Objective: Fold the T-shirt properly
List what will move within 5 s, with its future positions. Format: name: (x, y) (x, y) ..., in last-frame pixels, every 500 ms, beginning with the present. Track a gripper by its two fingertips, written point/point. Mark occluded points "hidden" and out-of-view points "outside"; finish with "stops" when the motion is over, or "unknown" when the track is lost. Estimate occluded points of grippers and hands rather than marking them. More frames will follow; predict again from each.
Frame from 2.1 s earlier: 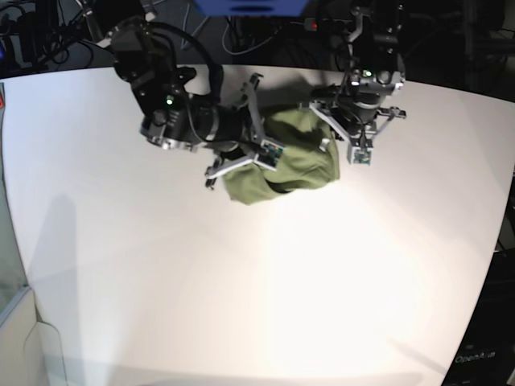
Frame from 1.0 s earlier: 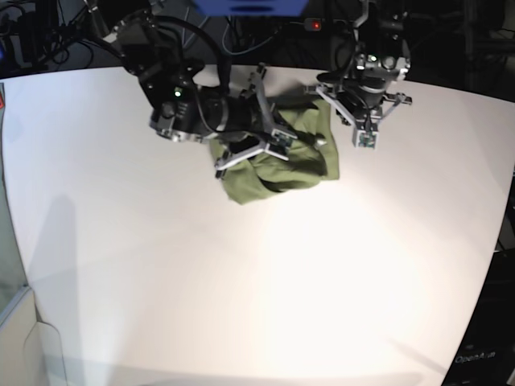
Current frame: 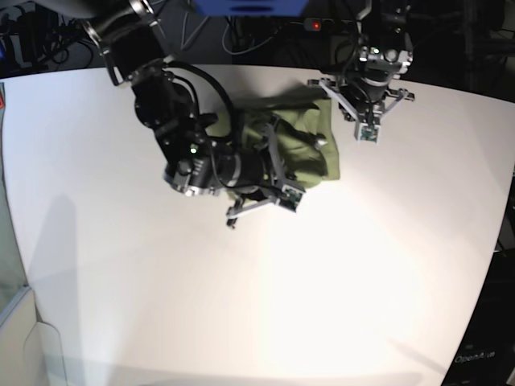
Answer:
green T-shirt: (277, 150) (283, 153) (272, 165) (267, 168) (264, 170) (262, 169) (259, 164) (259, 154) stops
robot's left gripper: (349, 116)/(347, 116) (349, 116)/(347, 115) (345, 112)/(343, 111) (320, 132)/(318, 132) (320, 137)/(318, 137) (318, 154)/(316, 154) (325, 187)/(323, 187) (317, 235)/(315, 235) (355, 167)/(353, 166) (343, 167)/(341, 167) (293, 213)/(291, 213)
robot's right gripper: (295, 180)/(294, 182) (312, 167)/(311, 169) (288, 188)/(287, 189) (290, 186)/(289, 187) (273, 213)/(272, 214) (220, 239)/(220, 241) (212, 201)/(212, 202) (214, 171)/(213, 172) (214, 169)/(214, 170) (214, 169)/(213, 171) (219, 156)/(218, 157)

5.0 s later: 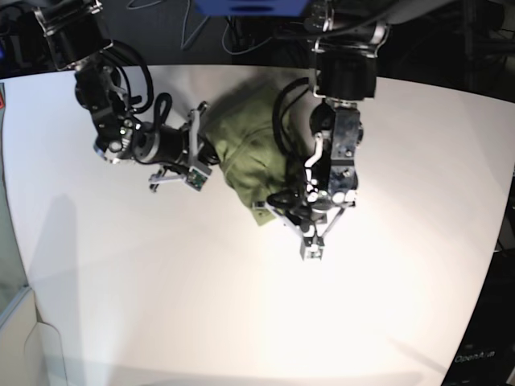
green T-shirt: (259, 151) (266, 142) (265, 143) (265, 144) (257, 154) (254, 162) (253, 162) (225, 157) (225, 157) (225, 157) (233, 157)
robot's left gripper: (293, 213)/(291, 213) (378, 229)/(376, 229) (366, 135)/(364, 134) (334, 141)/(332, 140) (307, 180)/(306, 179) (294, 222)/(292, 222) (323, 246)/(322, 246) (408, 176)/(406, 175) (443, 143)/(441, 142) stops
robot's right gripper: (219, 156)/(218, 157) (217, 162)/(216, 163) (215, 164)/(214, 166) (215, 163)/(214, 164) (217, 155)/(216, 156) (220, 141)/(219, 142) (210, 142)/(209, 144) (173, 163)/(172, 164) (188, 151)/(187, 152) (174, 151)/(172, 152) (195, 129)/(193, 130)

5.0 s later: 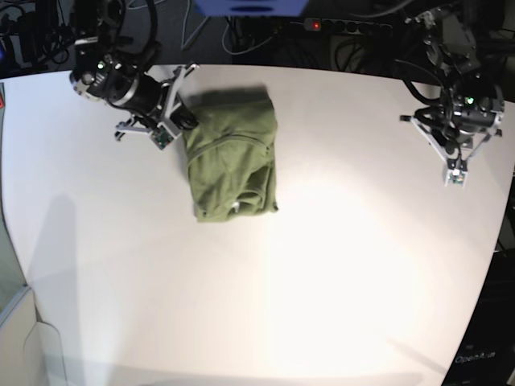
robot's left gripper: (441, 143)/(440, 143) (441, 143)/(439, 143) (438, 126)/(437, 125) (435, 124)/(433, 124) (435, 124)/(433, 124) (435, 127)/(433, 126) (434, 125)/(433, 125) (434, 124)/(432, 124) (434, 122)/(432, 121) (433, 123)/(431, 123) (427, 120)/(426, 120)
robot's right gripper: (195, 129)/(193, 130) (195, 128)/(194, 129) (212, 162)/(211, 163) (239, 190)/(225, 208) (267, 181)/(254, 198) (272, 185)/(259, 201) (276, 198)/(275, 200) (291, 202)/(290, 203) (286, 213)/(282, 219) (283, 194)/(270, 219) (248, 186)/(247, 187)

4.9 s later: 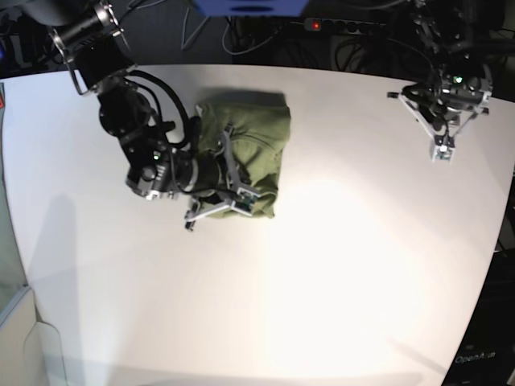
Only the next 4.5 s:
robot's left gripper: (428, 121)/(427, 120) (428, 112)/(426, 112) (426, 114)/(424, 114) (426, 115)/(424, 115) (426, 112)/(425, 112) (429, 111)/(428, 110) (418, 78)/(416, 78) (405, 60)/(404, 60) (369, 37)/(368, 37) (334, 28)/(333, 28)
robot's right gripper: (249, 186)/(248, 188) (252, 183)/(251, 184) (250, 202)/(249, 204) (264, 155)/(264, 156) (262, 138)/(261, 139) (247, 140)/(246, 141) (224, 97)/(224, 98) (210, 57)/(209, 58) (185, 33)/(185, 34) (179, 23)/(178, 23)

